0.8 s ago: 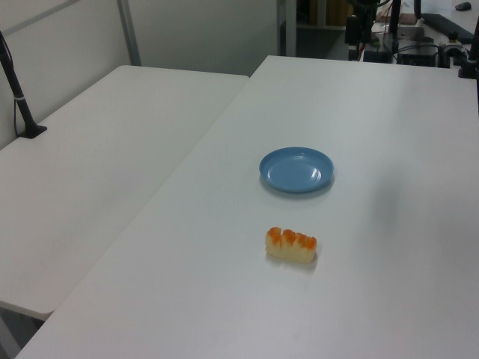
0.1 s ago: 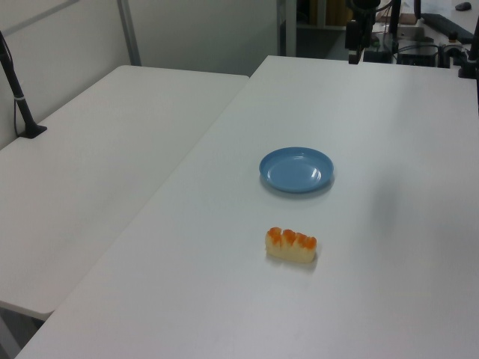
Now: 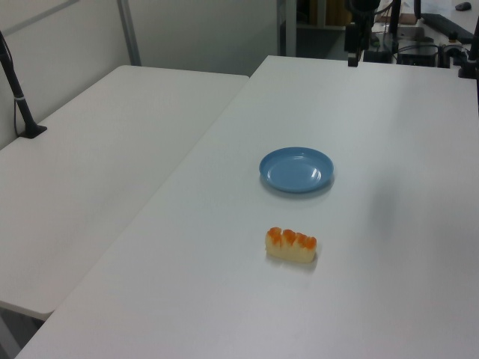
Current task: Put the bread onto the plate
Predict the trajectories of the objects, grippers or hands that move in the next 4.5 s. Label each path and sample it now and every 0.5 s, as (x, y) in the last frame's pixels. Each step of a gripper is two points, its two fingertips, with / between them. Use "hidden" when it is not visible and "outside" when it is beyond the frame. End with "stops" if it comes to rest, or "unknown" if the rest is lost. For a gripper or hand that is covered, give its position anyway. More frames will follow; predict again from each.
bread with orange top: (291, 245) (291, 245) (291, 245) (290, 246) (285, 234) (286, 189) (293, 153) (296, 163) (298, 168) (298, 168)
gripper: (363, 51)/(353, 68) (328, 111)/(321, 131) (297, 205)/(289, 229) (299, 236)/(293, 261) (289, 242)/(288, 249) (290, 177)/(289, 181) (300, 152)/(299, 155) (300, 152)/(298, 165) (304, 118)/(299, 136) (349, 60)/(338, 76)

